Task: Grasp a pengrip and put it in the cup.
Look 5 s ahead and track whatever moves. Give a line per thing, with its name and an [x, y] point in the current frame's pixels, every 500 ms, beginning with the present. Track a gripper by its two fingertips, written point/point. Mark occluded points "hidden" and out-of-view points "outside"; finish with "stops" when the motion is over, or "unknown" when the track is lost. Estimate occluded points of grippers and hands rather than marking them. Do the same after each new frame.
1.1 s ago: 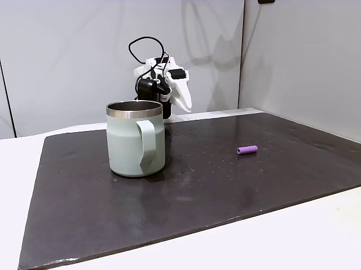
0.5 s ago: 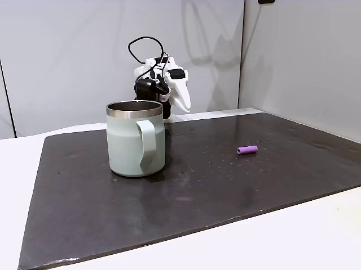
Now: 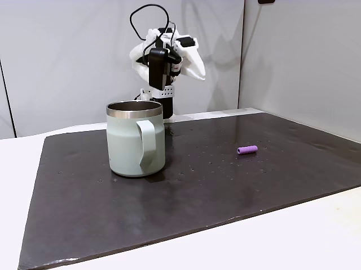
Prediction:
purple pen grip: [247, 150] [247, 150] [247, 150] [247, 150] [247, 150] [247, 150] [245, 132] [238, 86] [194, 61] [140, 58] [129, 63]
white robot gripper: [204, 77]/[203, 80] [226, 61]/[224, 64] [241, 82]/[234, 87] [248, 119]/[239, 118] [248, 135]/[240, 132] [249, 151]/[241, 146] [245, 135]/[243, 132] [238, 88]/[236, 87] [194, 63]/[193, 63] [139, 59]/[141, 60] [127, 60]/[131, 67]

